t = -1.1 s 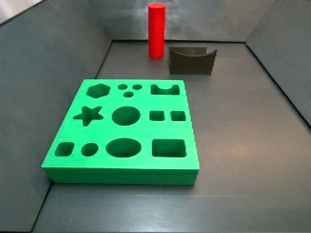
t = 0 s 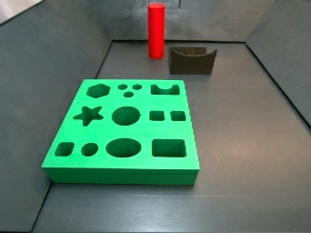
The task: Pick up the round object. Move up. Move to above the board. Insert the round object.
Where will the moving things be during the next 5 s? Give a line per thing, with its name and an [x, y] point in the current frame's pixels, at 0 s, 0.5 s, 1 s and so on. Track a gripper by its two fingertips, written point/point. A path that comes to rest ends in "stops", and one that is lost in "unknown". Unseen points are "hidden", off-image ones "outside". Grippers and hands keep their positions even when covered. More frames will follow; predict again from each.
red cylinder: [156, 31] [156, 31] [157, 31] [157, 31] [157, 31] [157, 31] [156, 31] [157, 28] [156, 13] [152, 4] [149, 1]
gripper: [180, 8]/[151, 7] outside [174, 2]/[145, 2] [173, 16]/[145, 16] [172, 23]/[145, 23] [165, 24]/[153, 23] [164, 23]/[151, 23] [166, 19]/[153, 19] [165, 2]/[152, 2] outside outside

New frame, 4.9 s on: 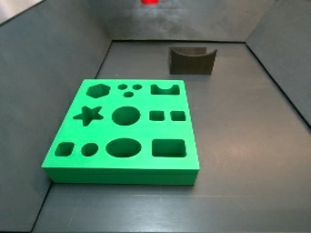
red cylinder: [150, 1] [147, 0] [145, 3] [144, 6] [143, 9] [139, 12] [123, 39] [117, 58] [117, 70] [120, 75] [124, 88]
gripper: outside outside outside outside outside outside [134, 25]/[108, 24] [129, 47]/[103, 47] [129, 60]/[105, 59] [130, 65]/[106, 64] [138, 79]/[115, 76]

